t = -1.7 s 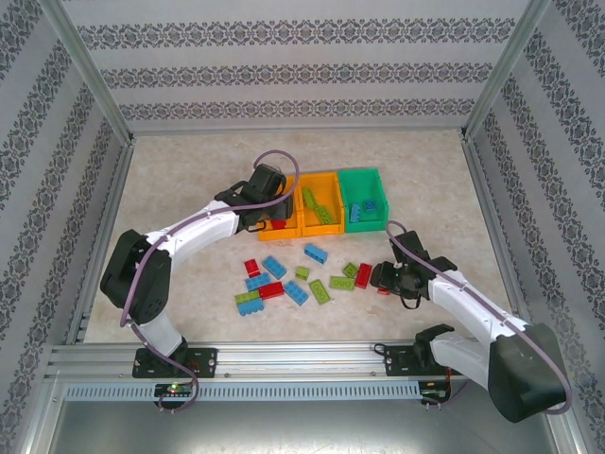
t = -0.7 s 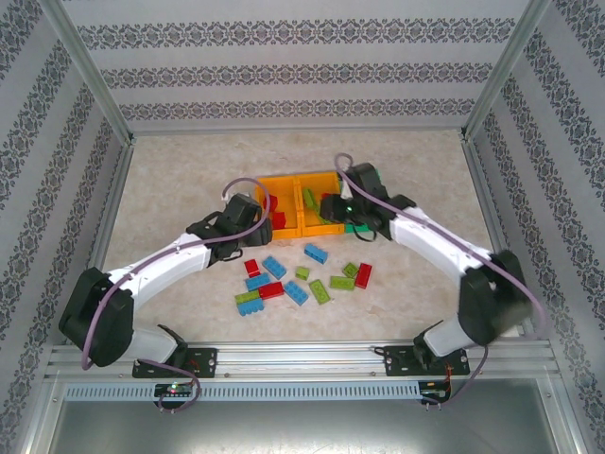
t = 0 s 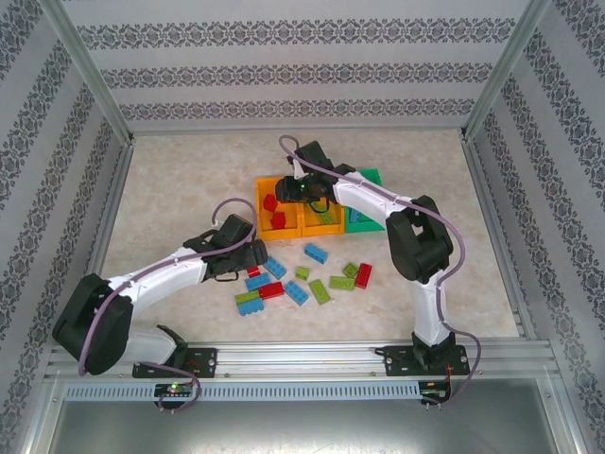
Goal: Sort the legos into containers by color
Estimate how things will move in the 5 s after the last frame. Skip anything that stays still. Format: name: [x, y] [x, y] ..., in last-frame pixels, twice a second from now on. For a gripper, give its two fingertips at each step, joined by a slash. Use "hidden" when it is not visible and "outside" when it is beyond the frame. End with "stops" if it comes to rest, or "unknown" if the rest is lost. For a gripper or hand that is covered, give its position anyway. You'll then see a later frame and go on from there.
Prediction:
small red lego brick: [286, 192] [289, 210] [290, 221] stops
small red lego brick: [251, 268] [252, 268] [253, 262] [255, 247] [256, 232] [275, 203] [285, 202] [286, 208] stops
long red lego brick: [363, 275] [363, 275] [363, 275] [363, 275] [363, 275] [363, 275] [363, 275] [363, 273] [361, 258] [319, 218] [286, 199]
robot's left gripper: [233, 261]/[259, 253] [237, 269]/[260, 262] [241, 266]/[259, 261] [245, 264]/[254, 261] [250, 225]/[260, 223] [271, 191]/[280, 191] [271, 188]/[287, 189] [268, 193]/[288, 194] [257, 199]/[280, 200] [235, 217]/[265, 216] [223, 243]/[255, 240]
robot's right gripper: [280, 194]/[290, 195] [276, 192]/[293, 193] [301, 199]/[320, 199] [344, 216]/[364, 218] [354, 246]/[375, 250] [353, 268]/[372, 271] [356, 276]/[375, 280] [360, 279]/[375, 282] [363, 271]/[373, 272] [312, 219]/[320, 220] [279, 197]/[287, 198]

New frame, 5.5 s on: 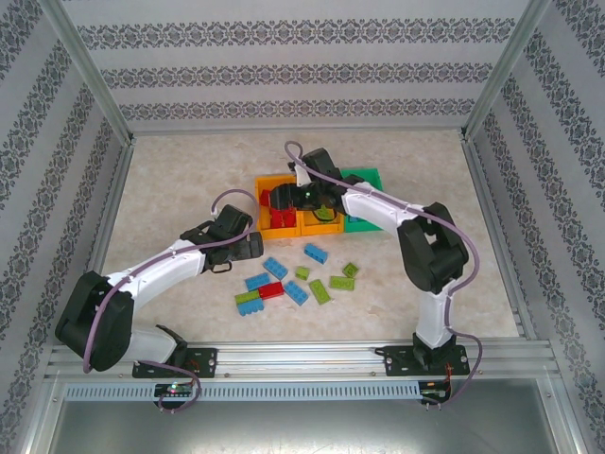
long blue lego brick: [316, 253] [316, 253] [319, 248] [322, 244] [352, 213] [365, 206] hidden [370, 206] stops
robot's left gripper: [222, 248]/[254, 245] [221, 249]/[254, 244] [221, 250]/[253, 245] [220, 250]/[253, 245] [222, 251]/[255, 246] [229, 254]/[262, 250] [248, 254]/[277, 249] [256, 261]/[284, 257] [265, 264]/[292, 260] [275, 254]/[302, 250] [265, 260]/[292, 257]
robot's right gripper: [273, 201]/[291, 202] [309, 241]/[328, 234] [313, 262]/[328, 253] [319, 254]/[324, 251] [353, 215]/[360, 214] [360, 201]/[371, 203] [363, 202]/[382, 205] [368, 210]/[391, 213] [373, 209]/[396, 213] [376, 212]/[399, 217] [376, 212]/[399, 217]

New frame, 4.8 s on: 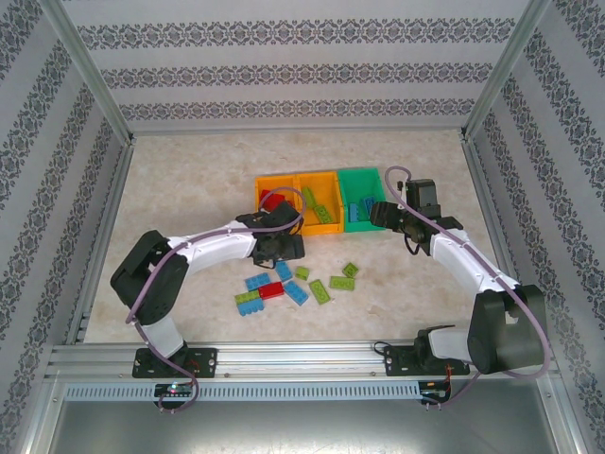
long blue lego brick: [283, 270] [283, 270] [284, 268] [295, 256] [322, 228] [349, 200] stops
robot's left gripper: [269, 255]/[296, 251] [268, 264]/[292, 261] [276, 262]/[289, 261] [282, 251]/[292, 251] [331, 186]/[340, 187] [353, 184]/[362, 185] [345, 183]/[364, 184] [329, 190]/[351, 191] [309, 200]/[330, 200] [300, 201]/[321, 200] [291, 202]/[312, 201]
robot's right gripper: [376, 212]/[400, 217] [376, 213]/[400, 217] [381, 212]/[404, 218] [385, 217]/[408, 223] [381, 240]/[402, 248] [364, 250]/[385, 255] [343, 263]/[365, 264] [339, 270]/[361, 269] [340, 271]/[360, 270] [343, 268]/[357, 268] [344, 262]/[354, 262]

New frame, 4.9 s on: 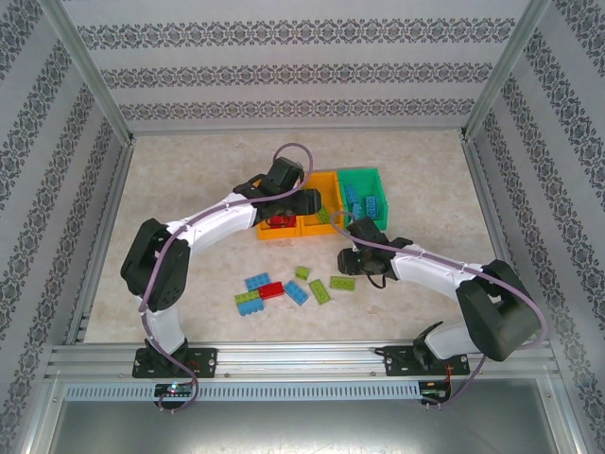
small green lego brick: [302, 272] [302, 272] [302, 272] hidden hidden hidden hidden hidden [319, 206] stops
robot's left gripper: [294, 204]/[315, 202] [278, 210]/[300, 209] [287, 241]/[309, 246] [291, 259]/[311, 266] [294, 268]/[310, 274] [300, 266]/[309, 270] [309, 208]/[319, 210] [314, 192]/[325, 194] [311, 191]/[326, 194] [306, 196]/[322, 199] [298, 195]/[314, 198]
robot's right gripper: [344, 263]/[354, 263] [333, 227]/[343, 226] [322, 195]/[335, 196] [320, 194]/[339, 195] [360, 196]/[381, 201] [367, 222]/[389, 227] [357, 256]/[378, 260] [338, 278]/[365, 283] [328, 280]/[358, 285] [331, 281]/[357, 284] [334, 280]/[355, 281]

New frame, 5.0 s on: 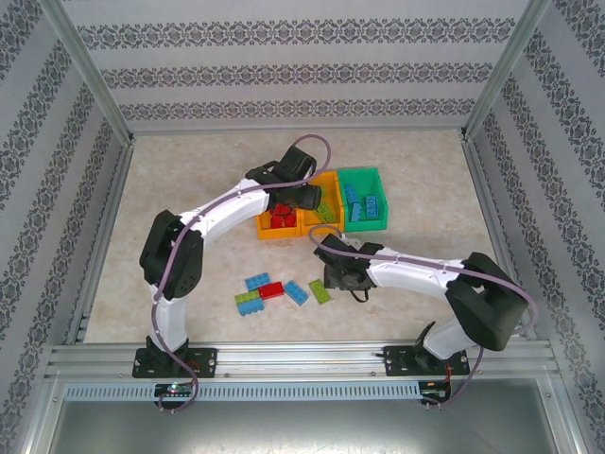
long green lego brick: [320, 291] [320, 291] [320, 291] [320, 291] hidden hidden hidden hidden hidden [316, 199] [320, 199]
robot's left gripper: [297, 195]/[313, 198] [274, 212]/[296, 216] [286, 236]/[310, 249] [304, 259]/[325, 282] [315, 274]/[331, 303] [312, 280]/[325, 308] [316, 282]/[324, 299] [318, 236]/[330, 251] [309, 179]/[325, 189] [303, 184]/[327, 194] [290, 188]/[320, 197]
robot's right gripper: [334, 279]/[355, 279] [332, 211]/[351, 214] [313, 182]/[332, 185] [308, 182]/[331, 186] [308, 174]/[338, 178] [335, 180]/[364, 187] [346, 191]/[375, 198] [361, 221]/[391, 227] [350, 252]/[380, 252] [330, 270]/[360, 263] [305, 294]/[329, 276]

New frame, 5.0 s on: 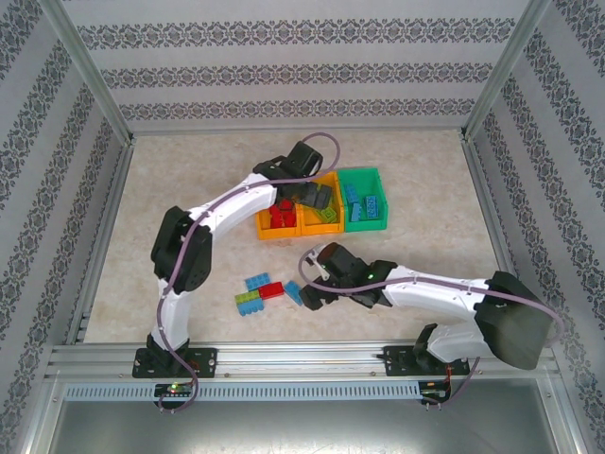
long blue lego brick: [296, 292] [296, 292] [302, 284] [332, 243] [365, 195] [360, 192] stops
robot's left gripper: [290, 188]/[321, 197] [267, 192]/[299, 195] [257, 196]/[289, 197] [244, 202]/[278, 202] [234, 228]/[267, 227] [228, 262]/[260, 255] [233, 277]/[265, 267] [239, 284]/[271, 275] [245, 284]/[272, 276] [250, 282]/[270, 278] [261, 256]/[281, 253]
robot's right gripper: [306, 293]/[330, 275] [291, 305]/[308, 286] [300, 295]/[306, 288] [334, 244]/[343, 241] [362, 201]/[371, 202] [356, 196]/[370, 197] [352, 192]/[375, 193] [352, 195]/[377, 196] [353, 193]/[378, 194] [366, 189]/[392, 192] [375, 198]/[402, 203]

